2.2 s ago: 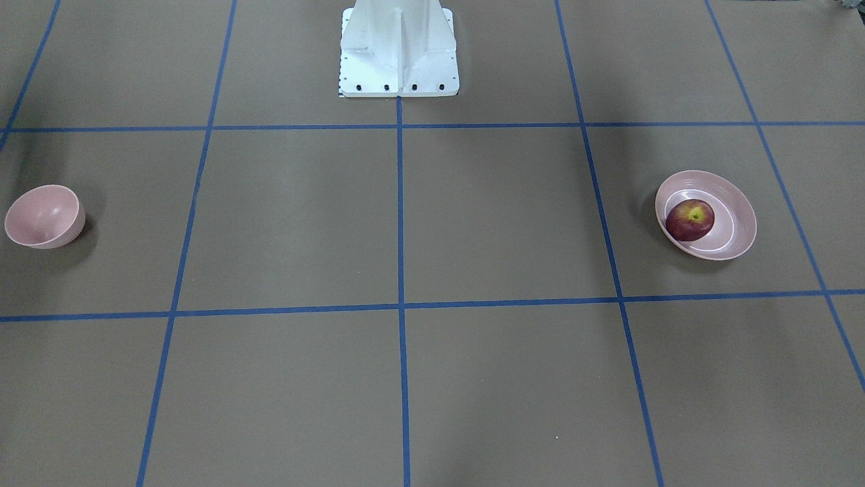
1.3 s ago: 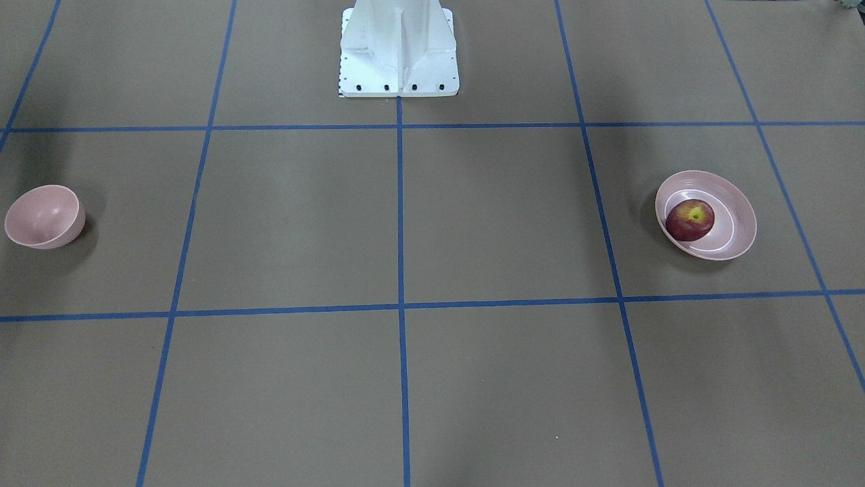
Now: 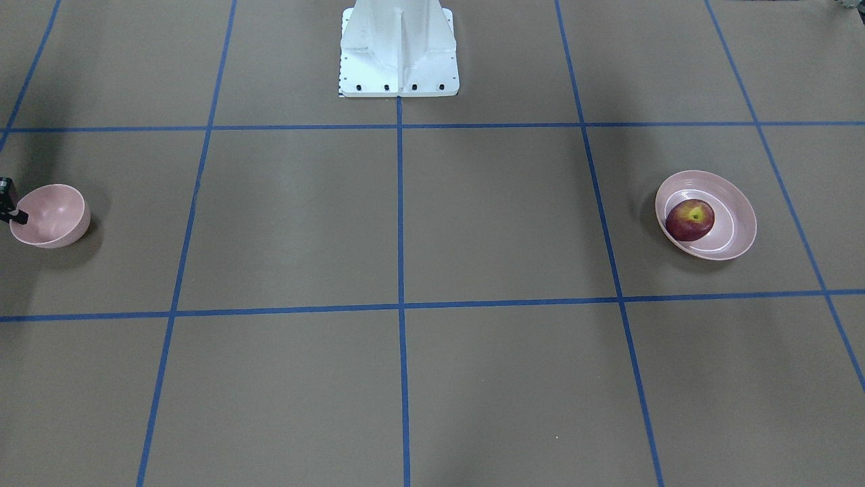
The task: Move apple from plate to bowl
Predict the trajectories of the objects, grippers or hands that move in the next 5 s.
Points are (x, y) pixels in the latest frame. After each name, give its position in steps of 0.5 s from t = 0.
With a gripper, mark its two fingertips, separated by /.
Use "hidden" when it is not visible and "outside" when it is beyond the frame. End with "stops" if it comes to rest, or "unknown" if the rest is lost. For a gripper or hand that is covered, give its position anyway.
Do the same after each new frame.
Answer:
small pink bowl: (50, 216) (93, 229) (218, 242) (322, 239) (377, 223) (405, 215) stops
robot's left gripper: outside outside outside outside outside outside outside outside outside outside/(853, 169) (831, 204)/(781, 192)
robot's right gripper: (30, 219)/(20, 222) (54, 230)/(52, 231) (196, 251)/(194, 250) (351, 223)/(349, 223) (385, 209)/(383, 208) (378, 210)/(376, 210) (380, 212)/(368, 210) (367, 225)/(320, 220) (238, 269)/(182, 269) (67, 275)/(2, 285) outside

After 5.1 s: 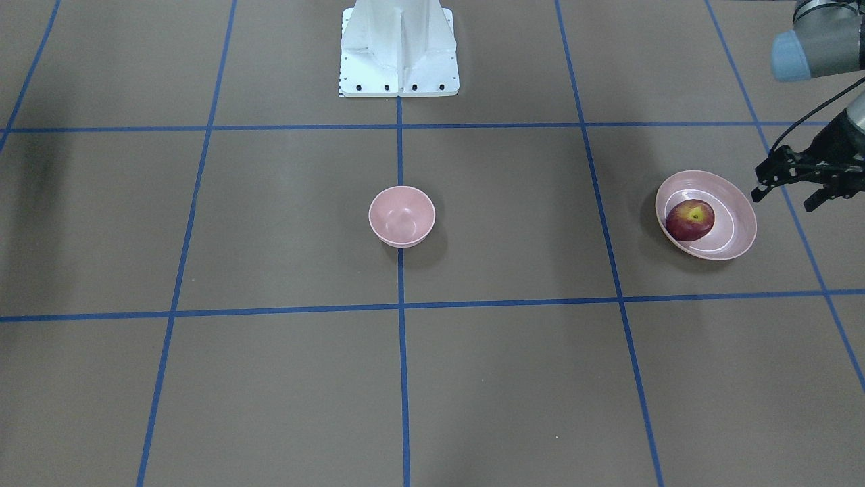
red apple: (691, 219) (691, 219) (691, 219) (690, 220) (688, 223) (672, 225) (579, 219) (485, 212) (407, 209) (403, 216) (403, 217)
robot's left gripper: (809, 208)/(759, 198) (731, 216)/(684, 209) (712, 221)/(666, 216) (707, 224)/(664, 218) (705, 225)/(666, 220) (698, 229)/(656, 225) (579, 216)/(536, 217) (453, 207)/(412, 213) (427, 203)/(387, 209) (422, 215)/(383, 219) (425, 215)/(380, 219)

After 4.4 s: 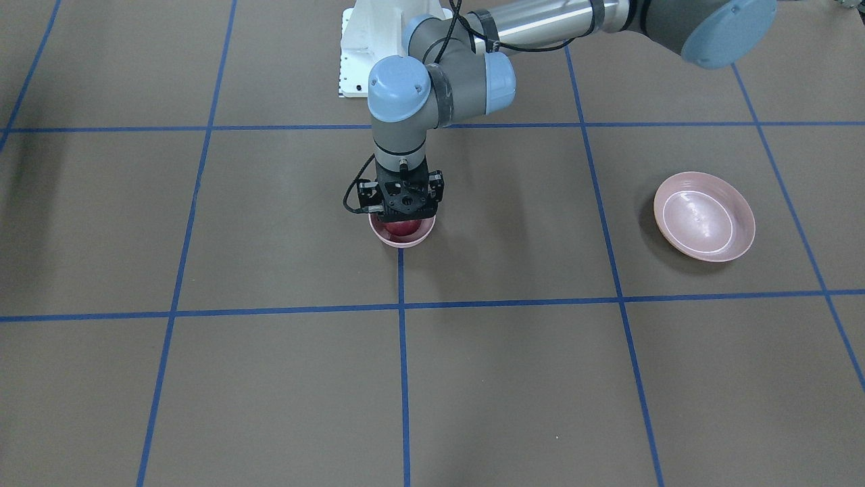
robot's left gripper: (421, 214)/(382, 218) (426, 215)/(380, 220) (437, 208)/(389, 212) (551, 208)/(499, 205) (755, 224)/(695, 217) outside/(847, 190) outside outside outside stops

